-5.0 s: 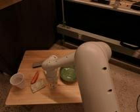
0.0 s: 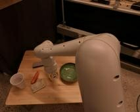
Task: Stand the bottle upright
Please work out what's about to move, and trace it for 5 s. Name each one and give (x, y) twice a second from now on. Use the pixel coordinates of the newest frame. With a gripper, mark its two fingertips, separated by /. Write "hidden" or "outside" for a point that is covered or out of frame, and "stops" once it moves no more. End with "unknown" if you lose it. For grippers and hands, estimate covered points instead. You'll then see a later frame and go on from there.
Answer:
small clear bottle: (54, 76) (54, 76) (55, 76) (55, 75) (55, 75) (55, 75) (55, 74) (55, 74) (56, 74) stops
robot's right gripper: (54, 78)/(55, 77) (54, 77)/(55, 77) (54, 77)/(55, 76) (54, 76)/(55, 76) (55, 76)/(56, 75) (55, 76)/(56, 75) (55, 76)/(56, 75) (55, 75)/(56, 75) stops

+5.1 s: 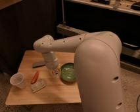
small clear bottle: (56, 73) (56, 73) (57, 73) (57, 73) (57, 73) (57, 72) (58, 72) (58, 72) stops
robot's right gripper: (56, 75)/(57, 74) (56, 75)/(58, 74) (57, 75)/(58, 74) (57, 74)/(58, 74) (57, 74)/(58, 74) (58, 74)/(59, 74) (58, 74)/(59, 73) stops

